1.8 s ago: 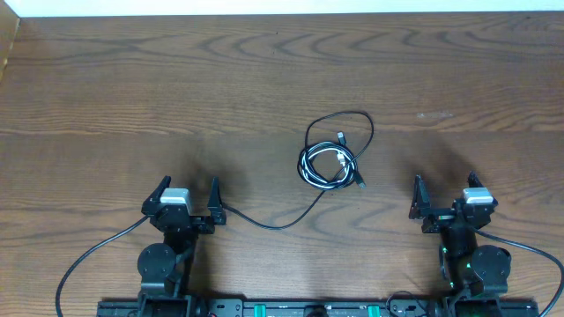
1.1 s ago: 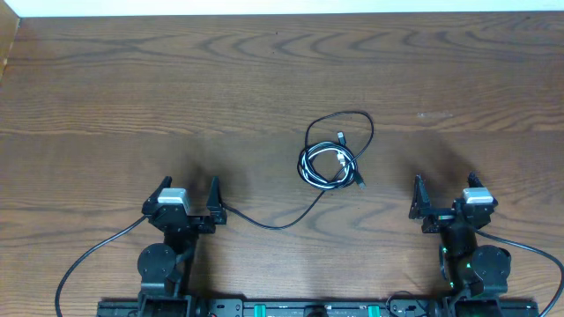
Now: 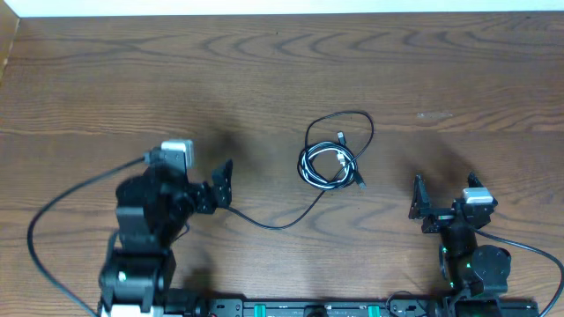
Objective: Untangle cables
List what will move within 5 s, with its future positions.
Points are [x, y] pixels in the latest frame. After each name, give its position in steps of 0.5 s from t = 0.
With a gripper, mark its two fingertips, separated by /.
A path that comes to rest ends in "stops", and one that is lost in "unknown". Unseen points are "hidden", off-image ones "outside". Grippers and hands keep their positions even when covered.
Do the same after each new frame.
black cable: [323, 167] [323, 167] [323, 167] [322, 167] [320, 167] [314, 168] [305, 169] [300, 170] stops
white cable: [328, 165] [328, 165] [328, 165] [327, 165] [326, 165] [320, 166] [311, 168] [305, 169] stops
robot's left gripper: [188, 157]/[232, 163] [223, 137]/[267, 149] [258, 132]/[299, 151] [277, 137]/[313, 155] [296, 152]/[315, 163] [293, 156]/[294, 156] [273, 154]/[298, 150] [273, 146]/[300, 161] [281, 149]/[303, 166] [276, 147]/[297, 162] [285, 161]/[287, 162]

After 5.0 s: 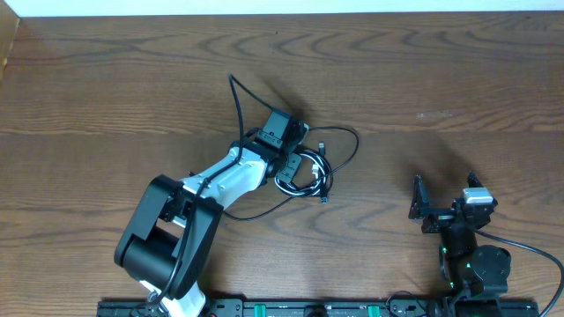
black cable: [300, 173] [304, 155] [308, 149] [311, 152] stops
white cable: [302, 172] [312, 151] [317, 145] [317, 151] [317, 152] [317, 152] [316, 152] [316, 154] [314, 155] [308, 157] [300, 161]
robot's left gripper: [285, 161]/[287, 162] [287, 138]/[289, 138] [295, 142]/[297, 142] [293, 140]/[295, 141] [293, 140]/[295, 141] [293, 140]/[295, 141] [293, 140]/[295, 141] [293, 141]/[295, 142] [295, 144]/[297, 145] [295, 144]/[297, 145] [280, 150]/[282, 151]
robot's right gripper: [419, 178]/[467, 176] [419, 178]/[467, 176] [419, 178]/[467, 176] [412, 179]/[458, 175] [405, 179]/[435, 173] [402, 173]/[432, 174] [372, 153]/[394, 148] [331, 164]/[349, 162] [333, 155]/[341, 155] [326, 148]/[326, 148] [367, 128]/[367, 128]

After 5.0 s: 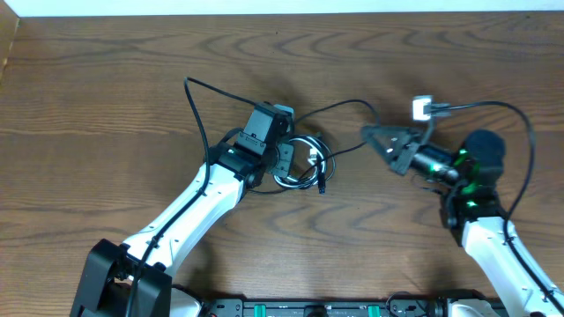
black cable: [308, 153] [297, 155] [293, 156] [297, 158] [301, 160] [302, 159] [302, 152] [288, 147] [281, 144] [283, 145] [290, 147]
white cable: [300, 161] [291, 157] [288, 156] [294, 157] [299, 159] [302, 158] [298, 157] [280, 149] [271, 142] [276, 144] [285, 149]
robot's left gripper: [280, 150]/[282, 151] [257, 145]/[259, 146] [267, 144]/[269, 144] [275, 147]/[278, 147] [280, 148]/[282, 149] [285, 146]/[287, 147] [278, 145]/[280, 145] [253, 135]/[255, 136] [241, 131]/[243, 131] [252, 135]/[254, 135] [261, 139]/[264, 139]
robot's right gripper: [367, 128]/[367, 128] [426, 113]/[426, 113] [383, 146]/[388, 150] [328, 170]/[340, 172] [322, 168]/[331, 170] [325, 171]/[325, 171] [334, 143]/[334, 143] [402, 118]/[402, 118] [381, 138]/[384, 139] [323, 165]/[335, 167] [313, 154]/[321, 156]

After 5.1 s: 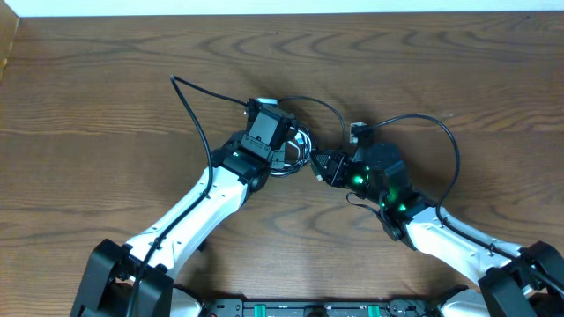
black cable: [291, 148] [293, 147] [276, 136] [271, 129] [282, 129] [293, 128] [299, 125] [300, 119] [298, 113] [289, 107] [283, 108]
white cable: [286, 150] [287, 151] [263, 132] [255, 120] [272, 121] [289, 121] [292, 118] [286, 113] [277, 107] [266, 102] [259, 101]
robot's left gripper: [262, 139]/[264, 139] [263, 140]/[265, 140] [240, 129]/[243, 129] [221, 102]/[223, 103] [239, 103]/[241, 103] [265, 110]/[267, 111] [270, 117]/[272, 117] [248, 107]/[251, 107] [250, 101]/[253, 101] [223, 99]/[226, 98] [229, 100]/[232, 100]
robot's right gripper: [312, 154]/[315, 155] [320, 133]/[320, 133] [407, 113]/[407, 113] [410, 127]/[411, 128] [333, 155]/[341, 156] [315, 152]/[326, 162] [328, 150]/[329, 151] [359, 151]/[359, 151] [405, 132]/[405, 132] [416, 131]/[419, 132] [384, 139]/[391, 143]

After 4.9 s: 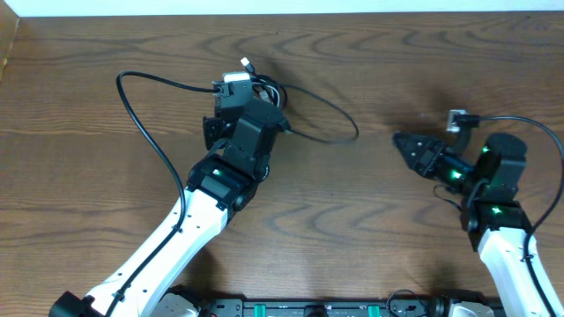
black cable: [281, 107] [288, 109] [298, 111] [311, 116] [316, 119] [314, 119] [318, 122] [318, 122] [314, 120] stops
white cable: [257, 101] [266, 102] [276, 104] [290, 110] [297, 117] [294, 117] [298, 120] [299, 120] [294, 117] [289, 115] [294, 118]
robot's left gripper: [224, 99]/[227, 99] [240, 101]/[242, 101] [242, 105]/[244, 104] [260, 114]/[262, 113] [269, 119]/[271, 119] [262, 118]/[265, 118] [268, 120]/[270, 120] [273, 122]/[275, 122] [266, 117]/[268, 117] [255, 115]/[258, 115] [262, 118]/[265, 118]
robot's right gripper: [395, 136]/[402, 139] [343, 152]/[351, 157] [316, 150]/[324, 159] [311, 137]/[317, 148] [316, 142]/[316, 142] [315, 139]/[319, 143] [316, 138]/[318, 145] [321, 148]/[321, 148] [314, 145]/[315, 149] [311, 139]/[313, 146] [315, 132]/[317, 139]

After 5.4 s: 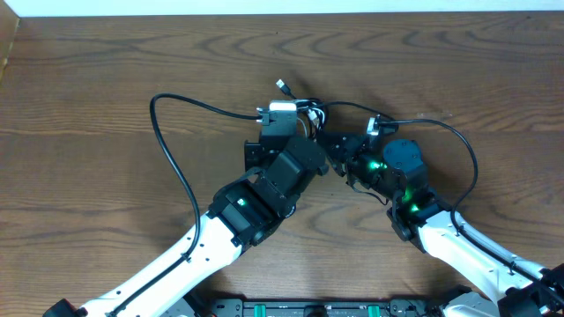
black cable: [319, 122] [316, 119] [312, 119] [308, 121] [309, 124] [312, 126] [315, 129] [316, 129] [316, 129] [313, 125] [310, 122]
white cable: [300, 122] [294, 121] [291, 119] [289, 119] [293, 120] [299, 123] [303, 125] [301, 128] [297, 132] [279, 131] [264, 129]
robot's left gripper: [278, 124]/[280, 125] [282, 124]/[285, 124] [270, 119]/[273, 120] [269, 119]/[272, 119] [276, 121]/[278, 121] [280, 122]/[282, 122] [292, 127]/[295, 127] [293, 126]/[296, 126] [294, 130]/[296, 130] [272, 134]/[274, 134] [270, 129]/[272, 129]
robot's right gripper: [318, 135]/[319, 139] [326, 141]/[326, 141] [366, 138]/[366, 138] [337, 143]/[341, 150] [321, 141]/[324, 151] [320, 140]/[322, 152] [322, 138]/[323, 151] [316, 144]/[316, 155] [322, 144]/[322, 144] [365, 130]/[365, 130] [413, 132]/[413, 132]

